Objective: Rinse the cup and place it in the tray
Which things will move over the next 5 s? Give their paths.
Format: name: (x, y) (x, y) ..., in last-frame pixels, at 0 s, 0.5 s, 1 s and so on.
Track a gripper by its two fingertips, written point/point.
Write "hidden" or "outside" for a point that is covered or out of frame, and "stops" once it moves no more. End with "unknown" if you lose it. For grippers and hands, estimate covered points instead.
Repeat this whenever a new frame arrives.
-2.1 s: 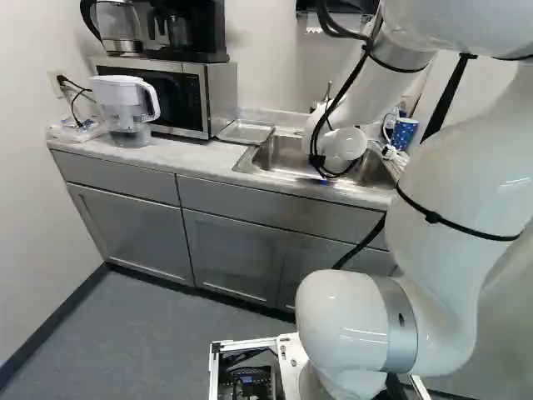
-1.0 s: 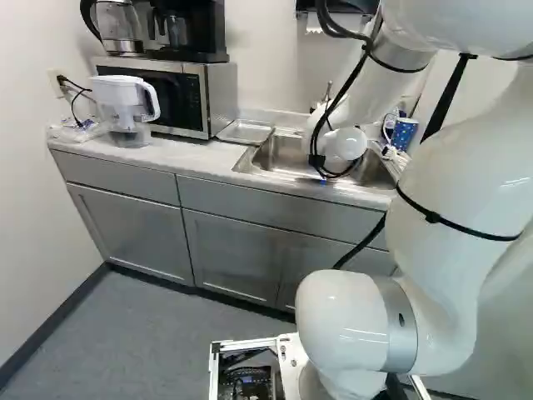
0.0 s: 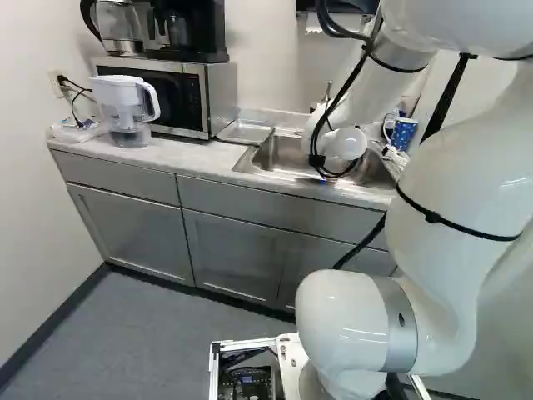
dark plastic cup: (319, 146) (319, 146) (315, 146) (304, 145) (293, 138) (291, 132) (291, 127) (292, 119) (292, 114) stops
robot gripper: (308, 137)/(333, 139) (308, 137)/(333, 139) (304, 137)/(329, 140) (293, 136)/(318, 138) (282, 130)/(307, 132) (280, 124)/(305, 126) (281, 119)/(306, 121) (281, 112)/(306, 114) (281, 108)/(306, 110) (282, 105)/(305, 110) (284, 102)/(304, 113)

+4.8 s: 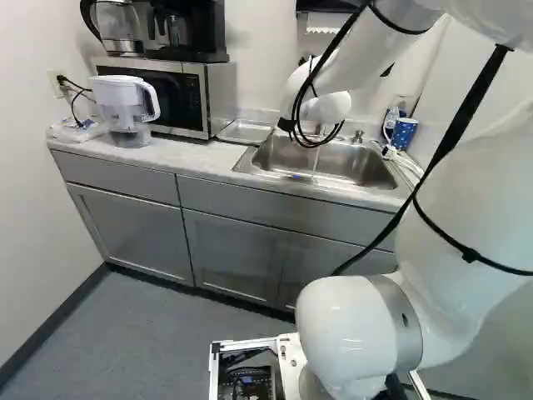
robot gripper: (283, 103)/(305, 112) (285, 101)/(303, 115) (288, 99)/(300, 117) (290, 98)/(298, 118) (295, 97)/(294, 119) (299, 99)/(289, 118) (302, 101)/(286, 117) (303, 102)/(286, 116) (303, 102)/(286, 116) (302, 101)/(286, 117) (299, 99)/(289, 119)

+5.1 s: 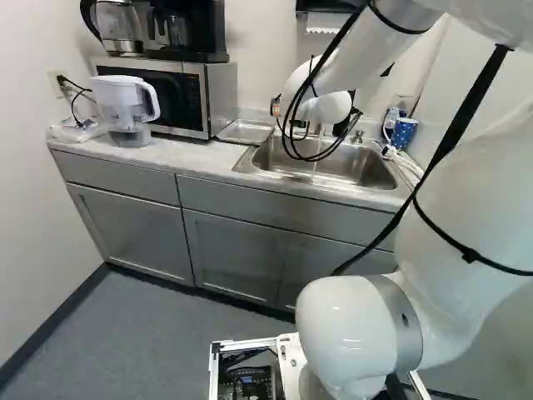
dark plastic cup: (290, 107) (290, 108) (290, 109) (290, 111) (291, 112) (291, 112) (292, 112) (290, 111) (280, 108) (268, 105) (259, 105)
robot gripper: (298, 98)/(290, 119) (293, 98)/(295, 119) (289, 99)/(299, 118) (286, 100)/(302, 116) (284, 101)/(304, 115) (283, 104)/(305, 112) (282, 106)/(305, 109) (279, 105)/(303, 107) (269, 102)/(292, 104) (257, 99)/(280, 101) (249, 99)/(272, 100)

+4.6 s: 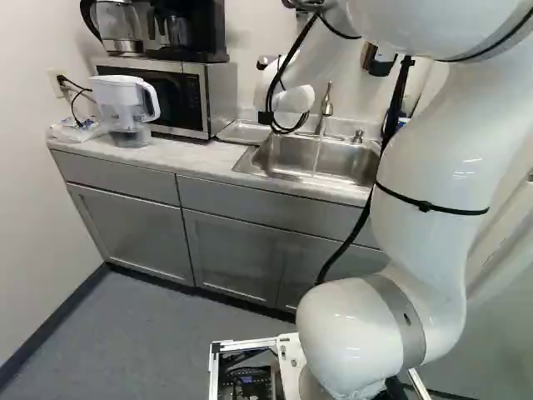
dark plastic cup: (266, 104) (258, 105) (251, 107) (251, 116) stops
robot gripper: (255, 98)/(278, 100) (247, 99)/(270, 100) (241, 101)/(263, 102) (241, 110)/(263, 111) (237, 114)/(266, 115) (235, 110)/(268, 111) (235, 102)/(269, 104) (236, 94)/(270, 96) (243, 86)/(277, 88) (255, 82)/(289, 84) (267, 83)/(301, 86)

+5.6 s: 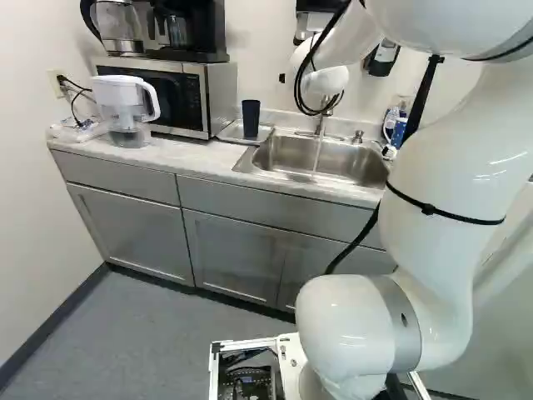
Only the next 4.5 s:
robot gripper: (281, 78)/(314, 82) (289, 70)/(320, 75) (295, 67)/(325, 71) (298, 66)/(326, 70) (300, 66)/(325, 70) (300, 68)/(325, 71) (299, 70)/(324, 73) (298, 73)/(323, 77) (297, 77)/(322, 81) (297, 80)/(321, 83)

